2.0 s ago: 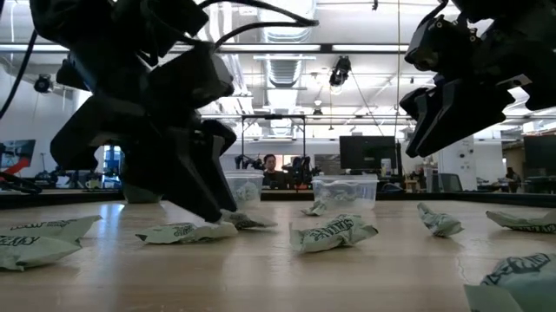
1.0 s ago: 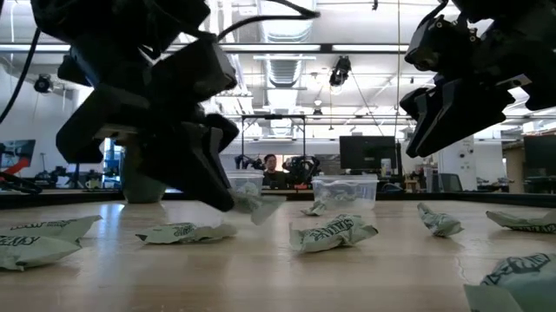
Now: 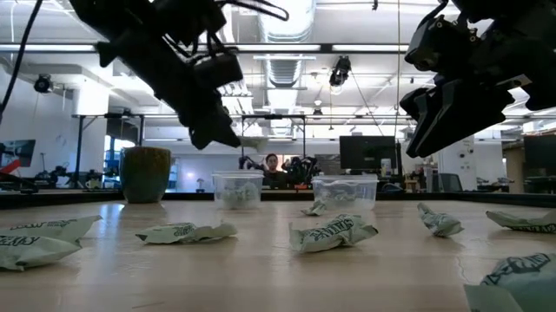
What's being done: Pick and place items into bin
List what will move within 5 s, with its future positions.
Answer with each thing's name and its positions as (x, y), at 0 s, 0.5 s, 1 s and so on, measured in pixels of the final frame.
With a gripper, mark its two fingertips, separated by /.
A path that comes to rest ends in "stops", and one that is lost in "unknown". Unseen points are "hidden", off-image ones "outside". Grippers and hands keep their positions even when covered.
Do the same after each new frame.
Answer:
pale green candy packet: (250, 141) (242, 187) (236, 188) stops
pale green candy packet: (526, 222) (526, 222) (526, 222) (526, 222) (526, 222) (526, 222) (526, 222) (521, 213) (518, 198) (396, 135) (369, 146)
robot's left gripper: (235, 142)/(235, 143) (225, 151)/(226, 153) (230, 131)/(233, 137) (222, 125)/(225, 130) stops
robot's right gripper: (418, 154)/(411, 155) (418, 154)/(411, 155) (447, 153)/(438, 157) (530, 159)/(512, 168) (522, 180)/(500, 186) (527, 211)/(492, 216) (514, 225)/(487, 225) (497, 226)/(489, 225) (482, 206)/(481, 206) (373, 132)/(373, 132) (346, 146)/(346, 146)

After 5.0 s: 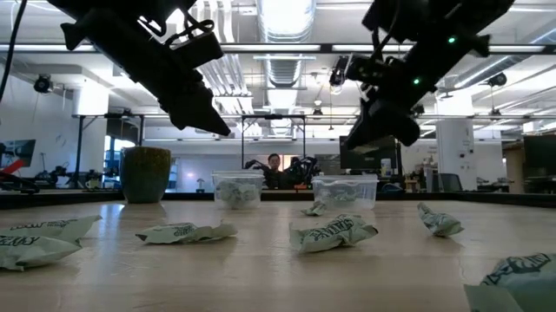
pale green candy packet: (369, 146) (361, 148) (358, 157) (346, 190) stops
pale green candy packet: (49, 231) (49, 231) (49, 231) (49, 231) (49, 231) (49, 231) (49, 231) (49, 231) (49, 229) (68, 215) (100, 194)
robot's left gripper: (222, 126)/(225, 131) (222, 126)/(225, 131) (222, 126)/(225, 131) (225, 127)/(228, 132) (225, 105)/(224, 106) (163, 98)/(155, 90) (118, 183)/(104, 181) (95, 204)/(80, 205) (91, 227)/(75, 232) (85, 236)/(77, 238) (116, 209)/(116, 209)
robot's right gripper: (346, 146)/(346, 146) (335, 153)/(335, 153) (331, 151)/(331, 151) (333, 154)/(333, 152) (334, 153)/(330, 153) (350, 164)/(343, 165) stops

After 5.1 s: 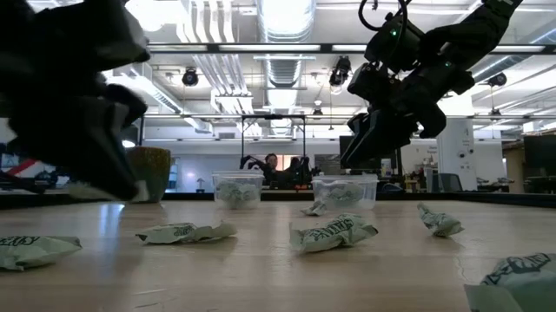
pale green candy packet: (106, 190) (183, 151) (224, 146) (235, 148) (241, 151) (243, 158) (241, 169) (240, 180) stops
robot's left gripper: (136, 193)/(136, 193) (205, 147)/(205, 147) (238, 148)/(238, 148) (245, 155)/(245, 155) (251, 154)/(251, 154) (250, 154)/(250, 156) (250, 152)/(251, 156) (232, 142)/(231, 144) (228, 137)/(227, 140) (224, 140)/(222, 143) (219, 144)/(217, 147)
robot's right gripper: (348, 163)/(342, 164) (347, 162)/(341, 163) (347, 162)/(341, 163) (346, 162)/(341, 162) (345, 161)/(340, 161) (345, 161)/(340, 161) (345, 159)/(339, 160) (365, 136)/(353, 138) (334, 138)/(324, 135) (316, 195)/(307, 189) (317, 211)/(301, 201)

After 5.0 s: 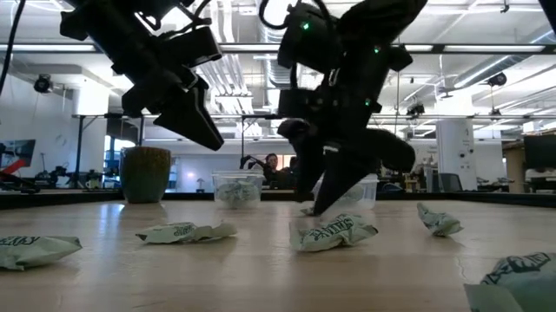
pale green candy packet: (314, 209) (314, 209) (314, 209) (314, 209) (314, 209) (314, 209) (314, 209) (314, 210) (312, 209) (314, 201) (318, 169)
robot's right gripper: (317, 211)/(301, 201) (329, 208)/(310, 199) (332, 206)/(313, 197) (331, 206)/(313, 198) (330, 205)/(316, 200) (322, 202)/(309, 197) (325, 209)/(311, 204) (325, 214)/(312, 210) (324, 213)/(319, 212) (320, 202)/(317, 201) (322, 173)/(319, 173)

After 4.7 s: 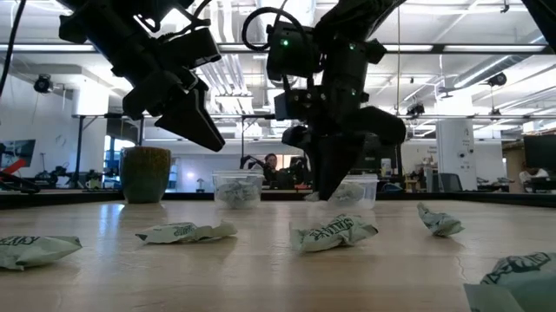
pale green candy packet: (316, 196) (320, 152) (333, 166) (336, 167) (337, 189) stops
robot's left gripper: (220, 145)/(219, 148) (219, 146)/(217, 150) (218, 148)/(216, 151) (215, 151)/(213, 155) (216, 151)/(214, 154) (224, 145)/(221, 147) (228, 129)/(225, 125) (232, 85)/(226, 73) (238, 113)/(232, 101) (226, 182)/(218, 179) (197, 216)/(187, 217)
robot's right gripper: (324, 197)/(321, 196) (322, 154)/(320, 153) (337, 163)/(335, 163) (339, 167)/(338, 167) (342, 169)/(338, 166) (345, 132)/(336, 134) (387, 80)/(377, 84) (411, 53)/(398, 58) (411, 47)/(398, 51) stops

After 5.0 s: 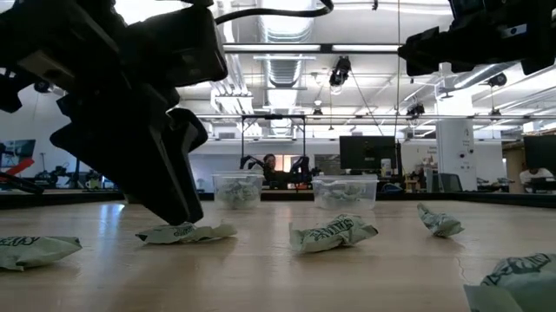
pale green candy packet: (186, 233) (185, 234) (184, 234) (186, 233) (184, 224) (211, 177) (238, 134) (240, 147) (241, 157) (242, 168) (241, 181)
robot's left gripper: (197, 216)/(187, 217) (193, 223)/(183, 224) (187, 237)/(176, 240) (186, 236)/(178, 239) (183, 234)/(183, 234) (246, 137)/(246, 137) (234, 136)/(235, 136) (235, 153)/(235, 154) (236, 157)/(236, 157) (235, 154)/(237, 159) (238, 129)/(238, 132)
robot's right gripper: (412, 48)/(399, 52) (412, 48)/(399, 52) (412, 49)/(399, 53) (413, 51)/(399, 56) (412, 52)/(399, 56) (412, 53)/(399, 57) (411, 61)/(398, 65) (408, 67)/(396, 70) (408, 67)/(396, 70) (408, 67)/(396, 71) (421, 64)/(406, 69)

